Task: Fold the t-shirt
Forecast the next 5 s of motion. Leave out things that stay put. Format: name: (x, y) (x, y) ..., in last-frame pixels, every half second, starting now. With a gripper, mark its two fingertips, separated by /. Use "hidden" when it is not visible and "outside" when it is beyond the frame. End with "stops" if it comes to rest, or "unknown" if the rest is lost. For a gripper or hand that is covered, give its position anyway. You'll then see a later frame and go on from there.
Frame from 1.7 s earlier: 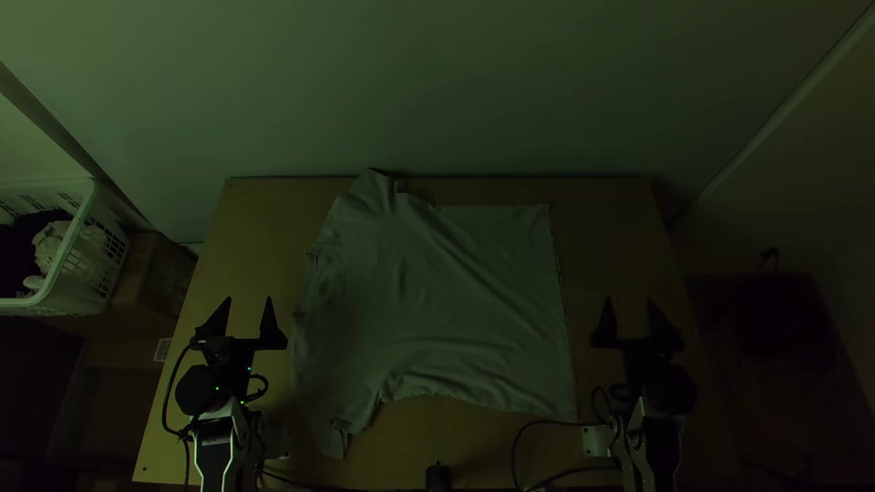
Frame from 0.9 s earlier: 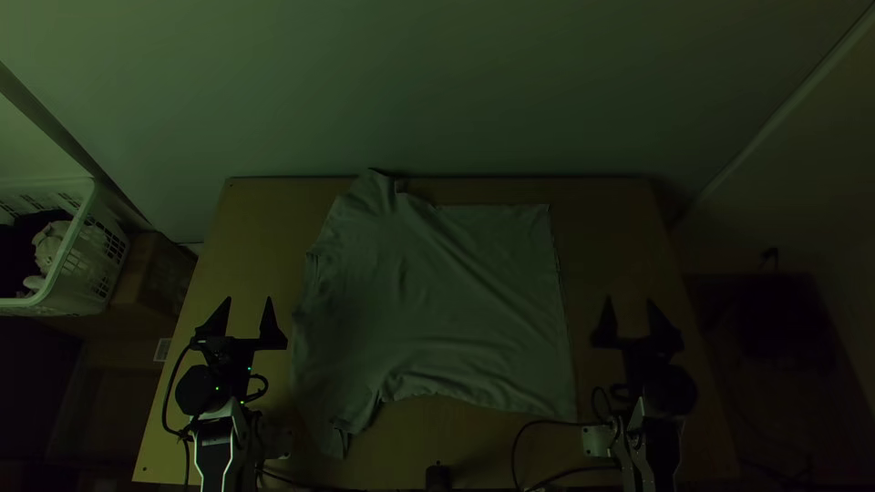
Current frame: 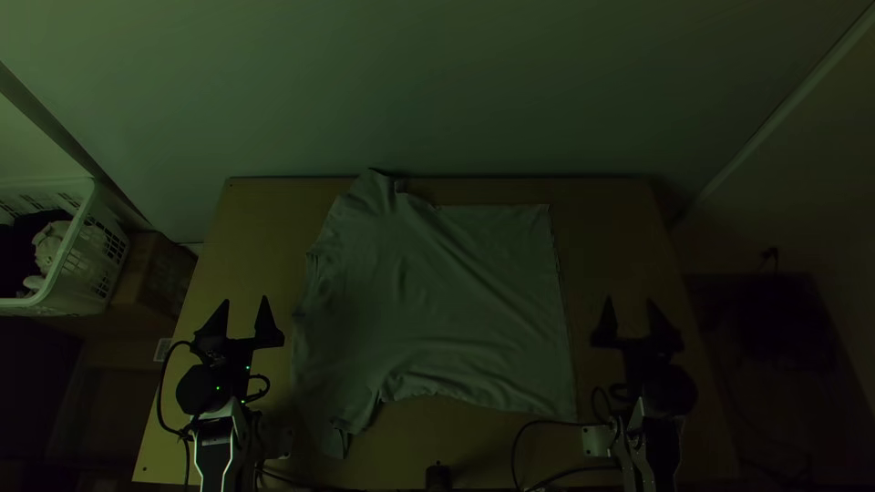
robot's left gripper: (228, 300)/(271, 296) (229, 298)/(272, 295) (197, 236)/(247, 234) (209, 155)/(259, 155) (257, 132)/(299, 133) (300, 151)/(335, 153) (319, 166)/(351, 169) (332, 186)/(361, 190) (337, 190)/(366, 196) (340, 188)/(369, 195) (337, 181)/(367, 188)
robot's right gripper: (606, 295)/(648, 298) (612, 283)/(658, 285) (625, 227)/(675, 227) (606, 165)/(653, 165) (573, 141)/(615, 141) (554, 158)/(590, 162) (539, 174)/(572, 181) (532, 181)/(564, 187) (531, 191)/(563, 198) (525, 195)/(556, 202) (524, 199)/(554, 207)

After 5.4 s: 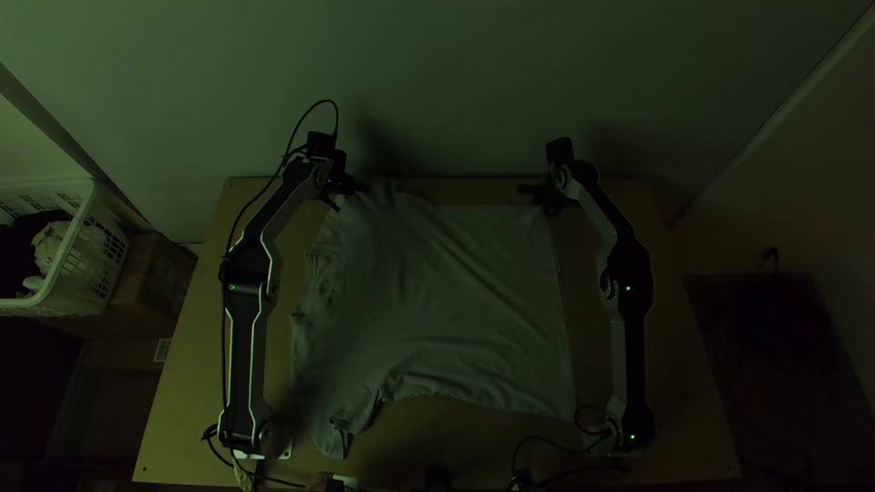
light grey t-shirt: (424, 310) (424, 303) (424, 304) (424, 309) (424, 317) (424, 325) stops
robot's left gripper: (334, 181)/(364, 187) (330, 170)/(361, 173) (317, 173)/(349, 176) (308, 193)/(342, 196) (297, 217)/(332, 220) (289, 251)/(324, 254) (288, 278)/(322, 280) (279, 295)/(315, 299) (270, 370)/(308, 376) (272, 403)/(311, 410) (277, 406)/(317, 414)
robot's right gripper: (526, 198)/(556, 205) (526, 186)/(556, 194) (530, 190)/(561, 195) (539, 202)/(572, 206) (540, 224)/(576, 226) (543, 252)/(579, 254) (548, 276)/(585, 277) (563, 285)/(603, 287) (565, 322)/(607, 320) (561, 341)/(604, 341) (557, 357)/(599, 356)

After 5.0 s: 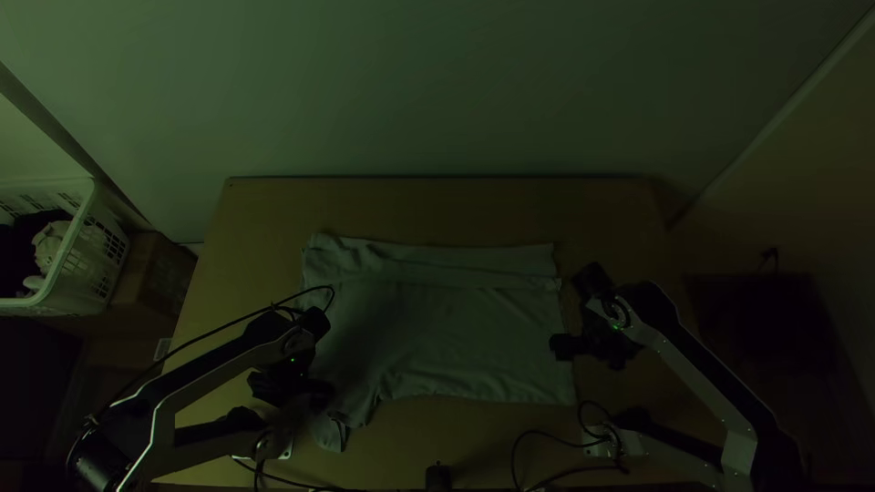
light grey t-shirt: (424, 328) (424, 328) (424, 327) (424, 325) (426, 311) (427, 296) (428, 282) stops
robot's left gripper: (277, 406)/(317, 414) (291, 399)/(328, 412) (293, 388)/(329, 399) (294, 383)/(330, 393) (286, 350)/(323, 356) (277, 315)/(315, 320) (281, 271)/(318, 275) (288, 251)/(323, 254) (284, 240)/(312, 233) (274, 254)/(295, 248) (290, 275)/(307, 268)
robot's right gripper: (557, 357)/(599, 356) (558, 385)/(599, 383) (553, 403)/(592, 400) (544, 397)/(581, 394) (543, 373)/(580, 371) (546, 328)/(584, 329) (544, 284)/(579, 288) (538, 248)/(571, 252) (555, 236)/(590, 239) (576, 185)/(614, 192) (582, 190)/(622, 198)

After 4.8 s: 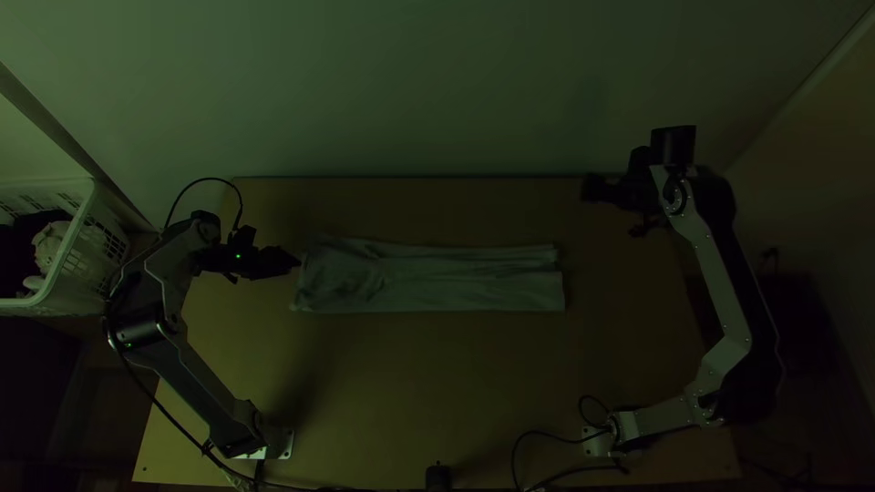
light grey t-shirt: (428, 276) (428, 276) (429, 276) (373, 278) (312, 279) (304, 272) (335, 271) (356, 274) stops
robot's left gripper: (285, 272)/(302, 265) (312, 279)/(328, 273) (332, 275)/(358, 270) (293, 274)/(324, 269) (196, 276)/(230, 266) (202, 247)/(241, 244) (276, 233)/(317, 241) (339, 249)/(376, 261) (407, 266)/(443, 282) (377, 232)/(416, 244) (257, 189)/(304, 189)
robot's right gripper: (579, 187)/(618, 195) (583, 198)/(623, 207) (583, 217)/(623, 226) (579, 228)/(618, 235) (578, 220)/(617, 228) (577, 224)/(616, 232) (595, 230)/(633, 240) (599, 240)/(637, 251) (594, 257)/(632, 267) (605, 230)/(644, 239) (646, 163)/(697, 168)

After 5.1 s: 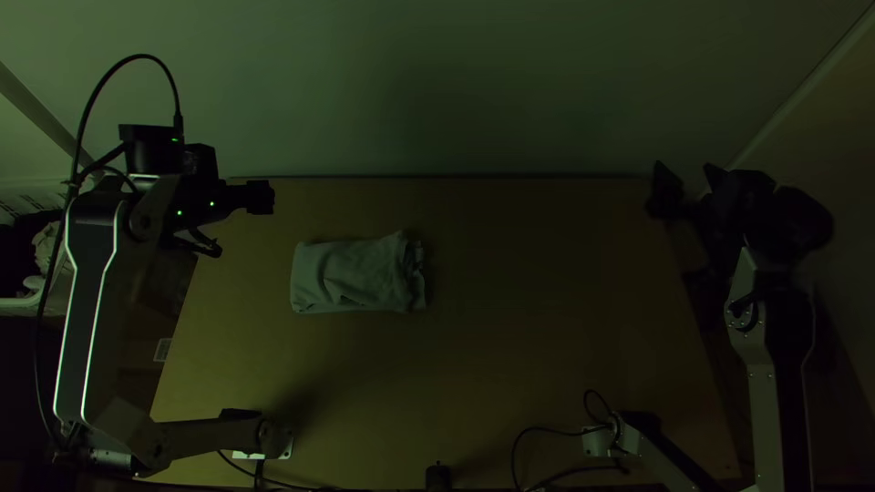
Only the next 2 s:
robot's left gripper: (231, 193)/(279, 192) (195, 213)/(247, 212) (185, 248)/(240, 250) (204, 281)/(256, 281) (238, 304)/(282, 306)
robot's right gripper: (652, 157)/(706, 160) (680, 179)/(746, 177) (655, 254)/(718, 253) (637, 279)/(692, 281) (621, 295)/(664, 302)

